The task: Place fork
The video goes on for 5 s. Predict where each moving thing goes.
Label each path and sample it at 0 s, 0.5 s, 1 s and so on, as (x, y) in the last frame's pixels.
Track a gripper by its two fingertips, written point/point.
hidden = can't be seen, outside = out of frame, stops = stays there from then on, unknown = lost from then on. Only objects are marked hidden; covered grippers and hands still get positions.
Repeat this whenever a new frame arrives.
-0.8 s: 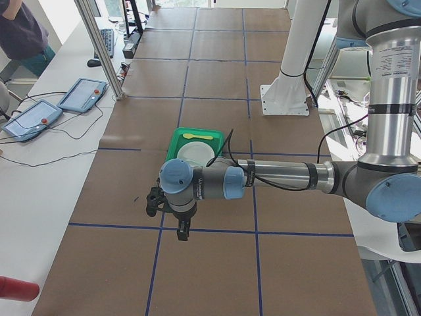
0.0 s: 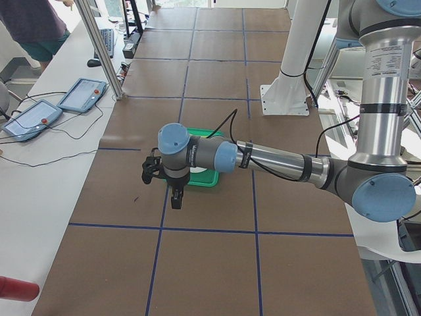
black robot gripper: (176, 209)/(177, 204) (185, 179)/(186, 175) (189, 168)/(190, 164) (190, 169)/(191, 165) (191, 170)/(192, 166) (192, 168)/(193, 164) (193, 165)/(193, 162) (193, 164)/(194, 161) (194, 163)/(194, 160) (194, 162)/(195, 159) (191, 167)/(192, 164)

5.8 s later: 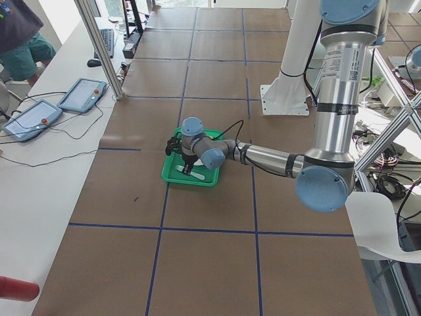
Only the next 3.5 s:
black robot gripper: (186, 175)/(187, 172) (171, 189)/(173, 186) (158, 204)/(160, 200) (169, 224)/(171, 219) (179, 240)/(180, 236) stops

